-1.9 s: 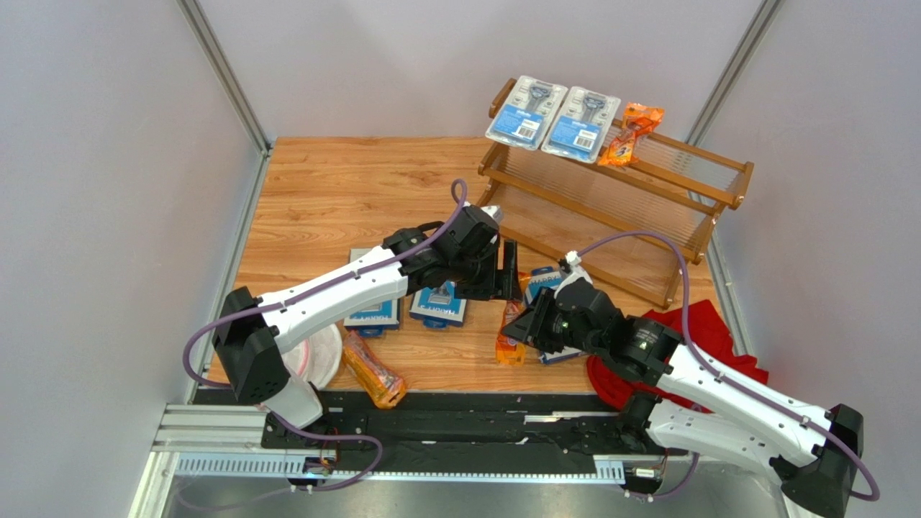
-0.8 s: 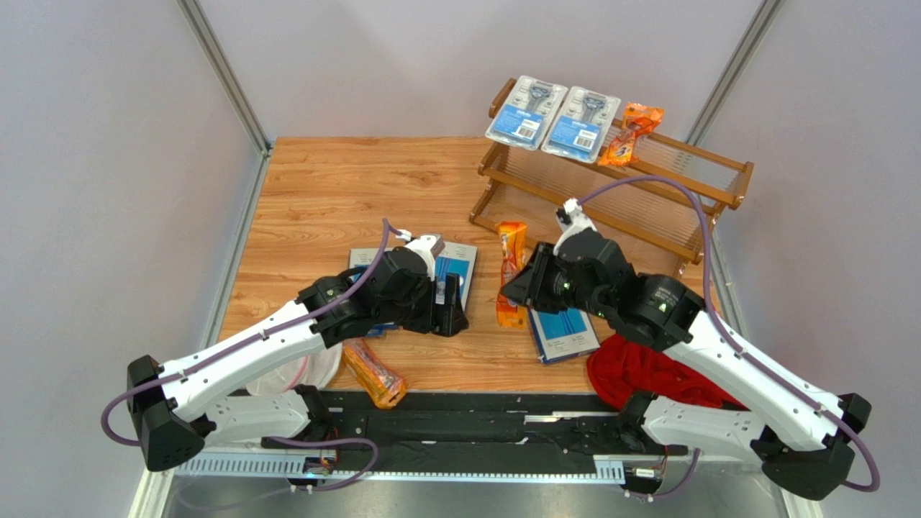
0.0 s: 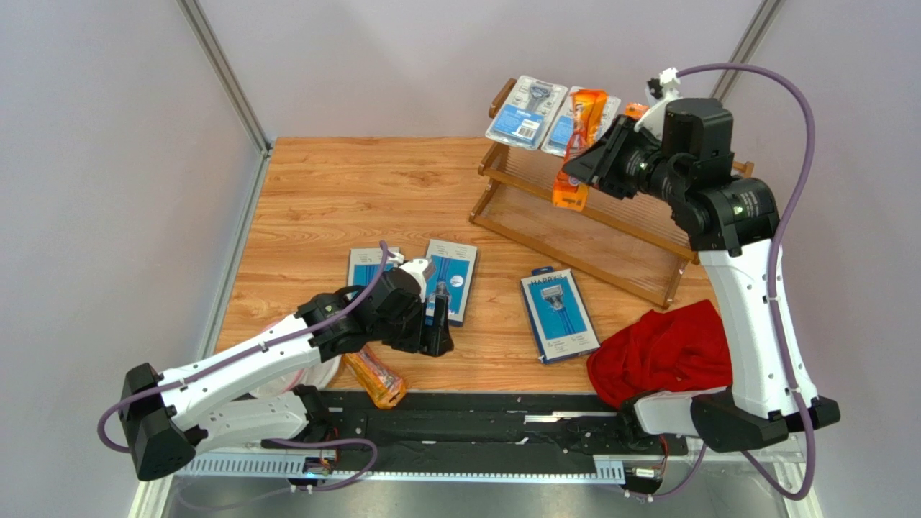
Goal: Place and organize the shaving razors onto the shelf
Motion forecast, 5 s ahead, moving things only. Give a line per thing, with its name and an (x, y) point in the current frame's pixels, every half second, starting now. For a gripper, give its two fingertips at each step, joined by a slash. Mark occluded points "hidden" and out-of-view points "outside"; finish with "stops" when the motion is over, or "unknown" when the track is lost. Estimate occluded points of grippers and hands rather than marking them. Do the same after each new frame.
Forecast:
orange razor packet: (580, 150) (642, 134) (676, 131) (683, 133) (677, 136) (667, 145) (662, 150) (661, 151) (662, 151) stops
robot's left gripper: (419, 339)/(452, 345) (416, 347)/(449, 353) (416, 357)/(447, 363) (419, 360)/(450, 365) (419, 362)/(450, 367) (420, 362)/(450, 366) (420, 361)/(450, 366) (417, 361)/(447, 366) (409, 343)/(442, 347) (368, 355)/(404, 349) (347, 377)/(380, 360)
robot's right gripper: (569, 167)/(575, 169) (633, 147)/(638, 152) (670, 141)/(673, 146) (671, 144)/(675, 149) (667, 143)/(676, 156) (666, 153)/(672, 161) (661, 160)/(669, 170) (665, 150)/(688, 175) (643, 160)/(674, 184) (578, 201)/(613, 214) (533, 237)/(570, 243)

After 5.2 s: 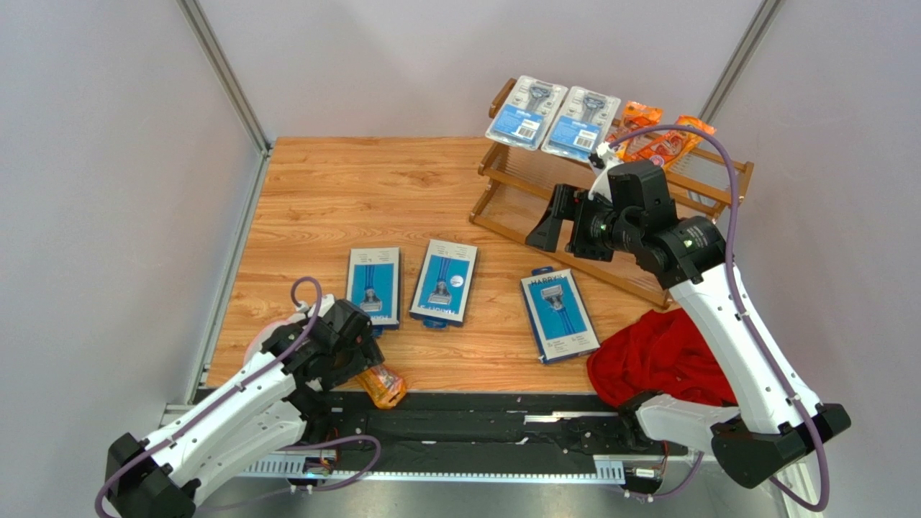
orange translucent razor packet: (371, 368) (374, 368) (378, 365) (383, 357) (397, 329) (404, 320) (405, 318) (404, 317) (408, 319) (416, 309) (435, 276)
robot's left gripper: (345, 378)/(378, 360) (350, 372)/(383, 359) (371, 356)/(373, 355) (380, 346)/(380, 346) (392, 322)/(392, 322) (402, 312)/(402, 312) (403, 311)/(403, 311) (401, 314)/(401, 314) (386, 317)/(409, 310) (368, 323)/(402, 313) (364, 332)/(399, 323)
robot's right gripper: (529, 239)/(566, 246) (528, 245)/(564, 251) (533, 265)/(568, 270) (526, 285)/(559, 289) (479, 306)/(510, 304) (426, 332)/(455, 328) (398, 342)/(416, 339) (401, 344)/(403, 343) (405, 344)/(407, 344) (411, 343)/(414, 343) (431, 316)/(434, 315)

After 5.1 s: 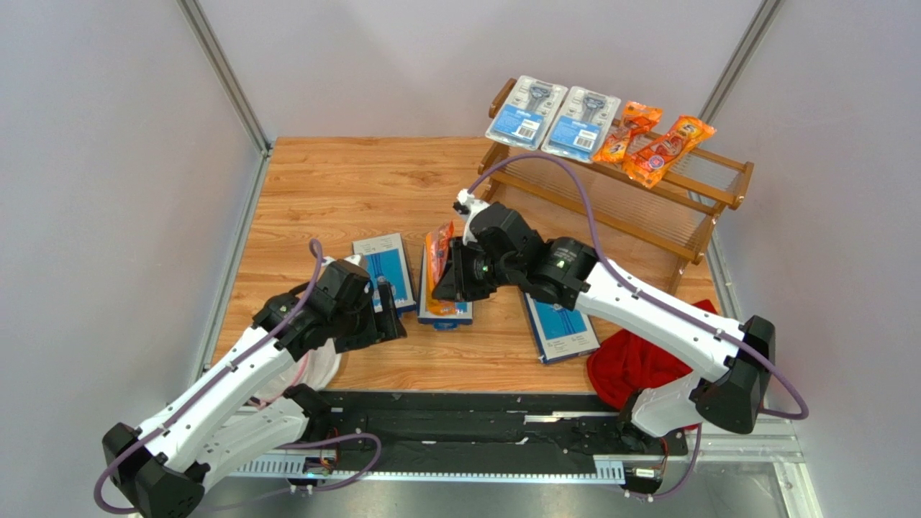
orange translucent razor packet: (440, 268) (502, 181) (590, 145) (664, 141) (695, 153) (721, 157) (708, 163) (699, 166) stops
robot's left gripper: (369, 342)/(404, 333) (374, 350)/(409, 341) (375, 354)/(409, 346) (378, 354)/(412, 347) (381, 357)/(415, 350) (388, 357)/(422, 354) stops
robot's right gripper: (438, 293)/(441, 292) (495, 206)/(498, 206) (578, 164)/(581, 165) (649, 155)/(651, 157) (681, 165)/(684, 167) (710, 166)/(712, 169) (697, 173)/(699, 176) (690, 173)/(692, 175) (691, 172)/(700, 185) (694, 165)/(714, 193) (696, 162)/(725, 197)

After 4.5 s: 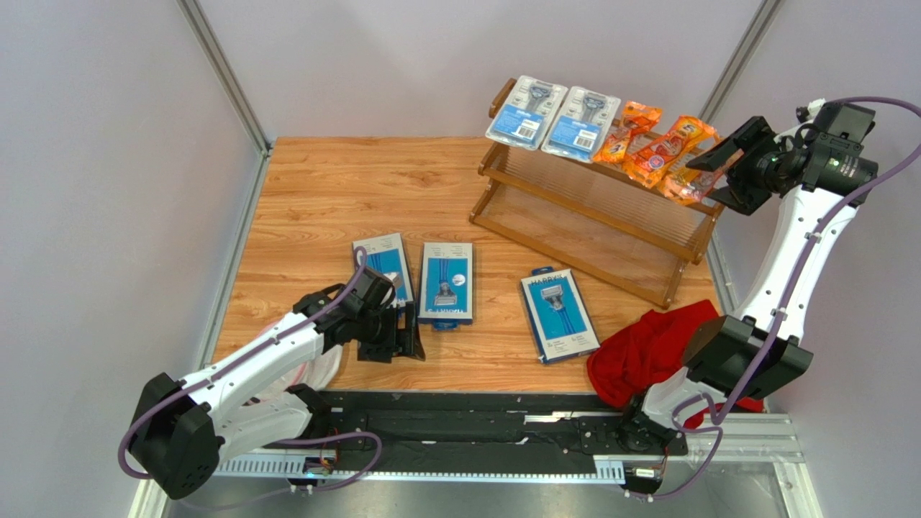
blue razor box with round sticker: (446, 285) (446, 285) (446, 285) (446, 285) (446, 285) (446, 285) (446, 285) (446, 285) (444, 287) (439, 294) (436, 301)
robot's left gripper: (391, 359)/(423, 356) (389, 358)/(422, 355) (388, 346)/(421, 343) (391, 344)/(424, 340) (407, 345)/(436, 338) (424, 343)/(443, 333) (437, 336)/(450, 325) (441, 331)/(445, 326) (432, 328)/(432, 328) (427, 335)/(427, 335) (425, 339)/(425, 339)
robot's right gripper: (694, 165)/(714, 193) (696, 162)/(725, 197) (667, 171)/(705, 199) (570, 222)/(612, 235) (485, 281)/(528, 283) (474, 307)/(512, 312) (472, 305)/(510, 311) (471, 311)/(507, 317) (465, 343)/(498, 350) (452, 337)/(478, 349) (456, 342)/(475, 359)

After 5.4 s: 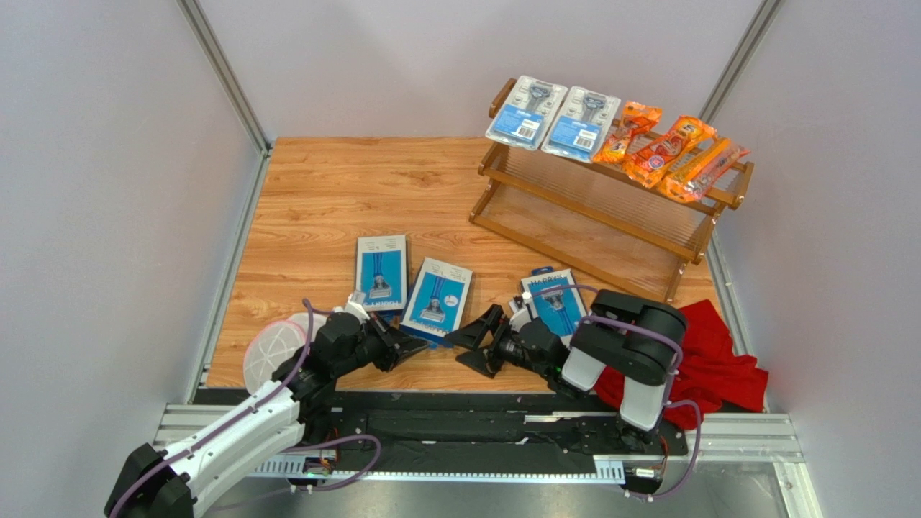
blue razor box with round sticker: (436, 302) (438, 305) (439, 308) (447, 291) (484, 309) (475, 333) (459, 348) (452, 350) stops
robot's left gripper: (425, 342)/(425, 342) (424, 348)/(424, 348) (425, 353)/(425, 353) (415, 353)/(426, 345) (418, 347)/(429, 347) (433, 351)/(442, 353) (437, 344)/(447, 344) (439, 337)/(440, 337) stops
robot's right gripper: (444, 335)/(455, 354) (440, 336)/(445, 347) (447, 339)/(450, 346) (459, 333)/(462, 338) (503, 352)/(508, 355) (501, 373)/(507, 375) (489, 385)/(495, 385) (489, 390)/(494, 390) (489, 386)/(499, 386) (485, 383)/(498, 384) (484, 377)/(492, 378)

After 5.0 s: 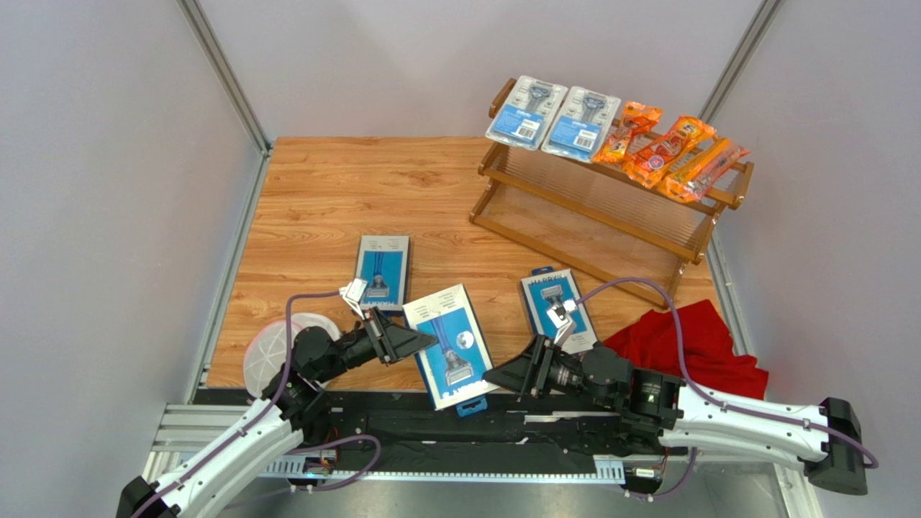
blue razor box with round sticker: (449, 348) (449, 348) (452, 350) (458, 359) (431, 362) (410, 317) (437, 244) (472, 207) (496, 190) (512, 186) (521, 186)
robot's left gripper: (435, 336)/(435, 336) (435, 336)/(435, 335) (421, 335)/(436, 332) (383, 339)/(411, 334) (378, 345)/(408, 340) stops
robot's right gripper: (484, 377)/(492, 378) (482, 379)/(487, 380) (484, 381)/(489, 381) (487, 386)/(493, 387) (457, 388)/(464, 388) (434, 340)/(438, 343) (462, 262)/(465, 267) (488, 235)/(491, 241) (512, 216)/(514, 223) (525, 209)/(527, 216) (534, 205)/(536, 213)

